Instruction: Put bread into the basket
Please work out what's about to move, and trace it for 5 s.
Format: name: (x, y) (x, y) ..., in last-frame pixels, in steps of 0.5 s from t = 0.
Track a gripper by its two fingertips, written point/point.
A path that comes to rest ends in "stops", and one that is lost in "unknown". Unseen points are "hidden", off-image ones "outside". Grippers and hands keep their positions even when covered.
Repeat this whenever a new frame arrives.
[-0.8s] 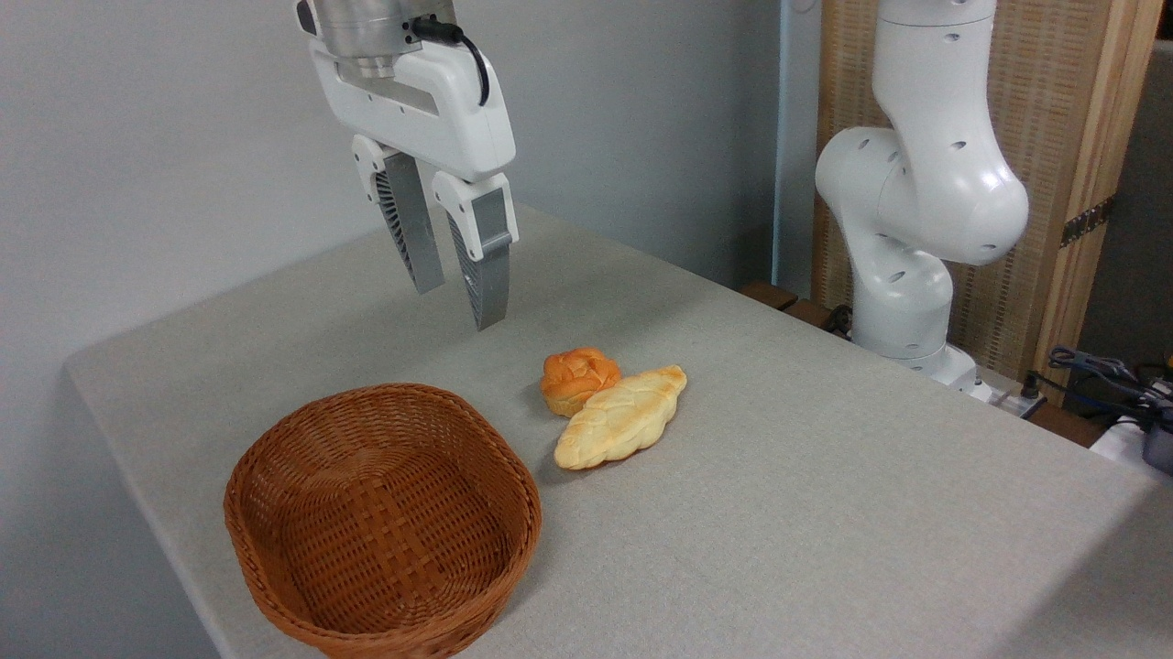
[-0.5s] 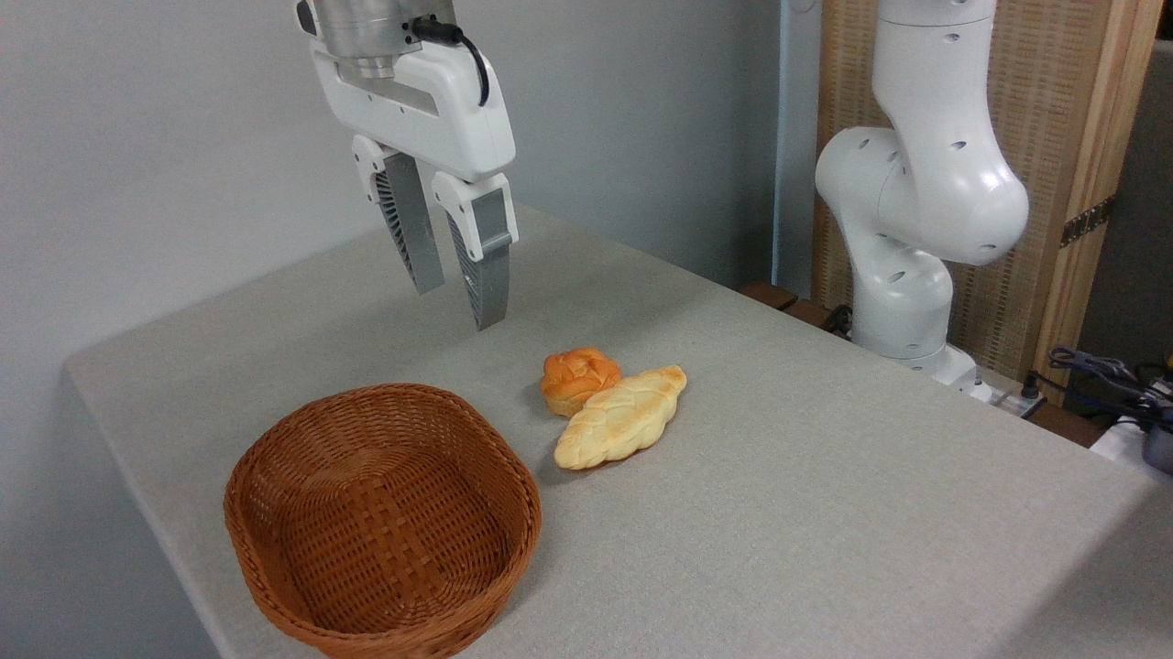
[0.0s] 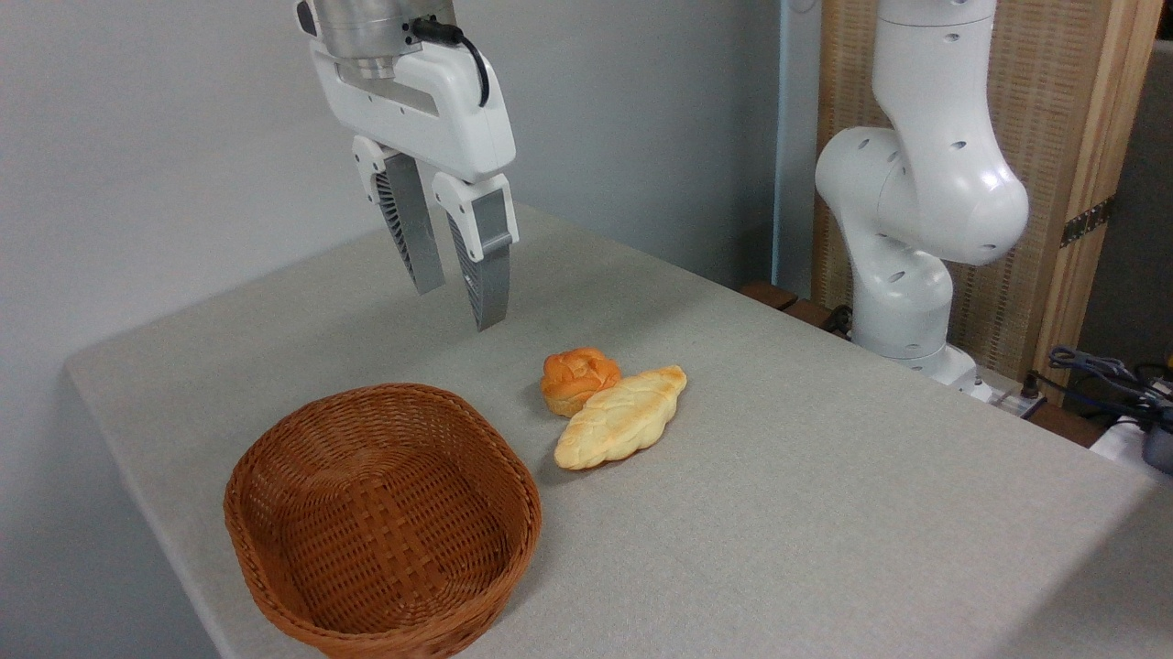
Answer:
orange muffin-shaped bread: (581, 383) (581, 383) (581, 383) (581, 383) (581, 383) (581, 383) (578, 380) (577, 377) (577, 381) (555, 370) (487, 348)
white gripper with gray fingers: (429, 289)/(487, 328) (453, 291)/(515, 329) (494, 319)/(549, 353) (536, 346)/(583, 376) (559, 364)/(601, 390) (554, 366)/(596, 392) (555, 372)/(596, 398) (555, 373)/(594, 399) (559, 375)/(586, 394) (541, 364)/(565, 381) (469, 341)/(500, 359)

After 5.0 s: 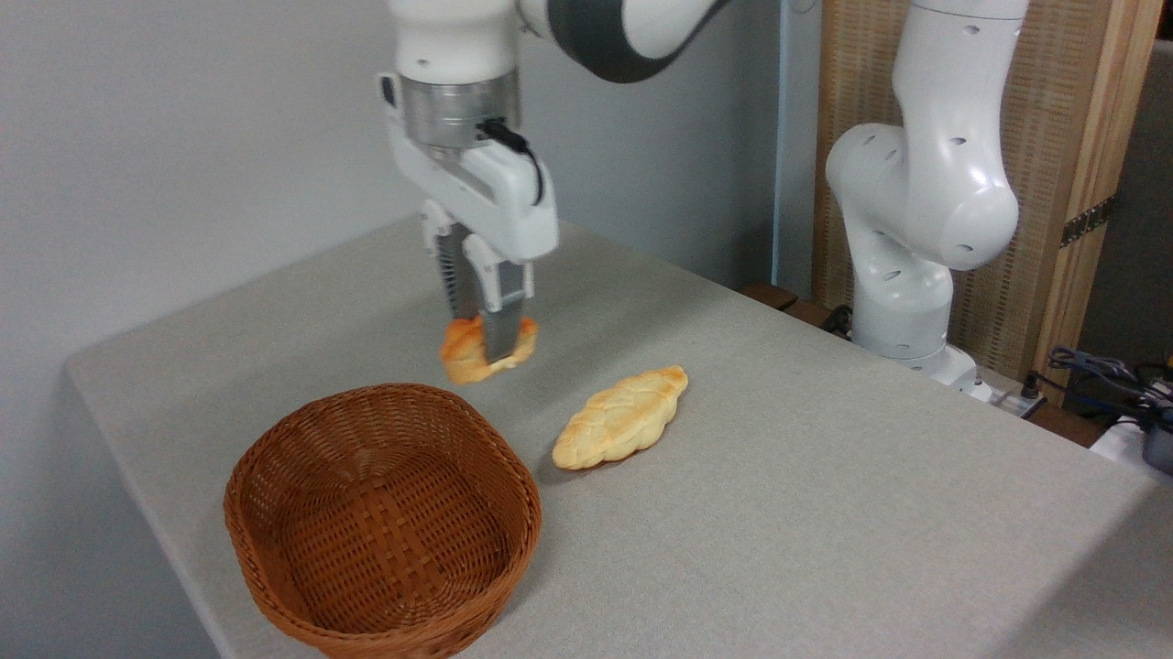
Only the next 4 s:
orange muffin-shaped bread: (487, 348) (455, 392) (423, 435) (398, 470) stops
white gripper with gray fingers: (469, 341)/(500, 359) (426, 361)/(461, 386) (383, 382)/(422, 414) (353, 393)/(396, 430) (374, 364)/(427, 403) (395, 335)/(458, 375) (413, 311)/(483, 353) stops

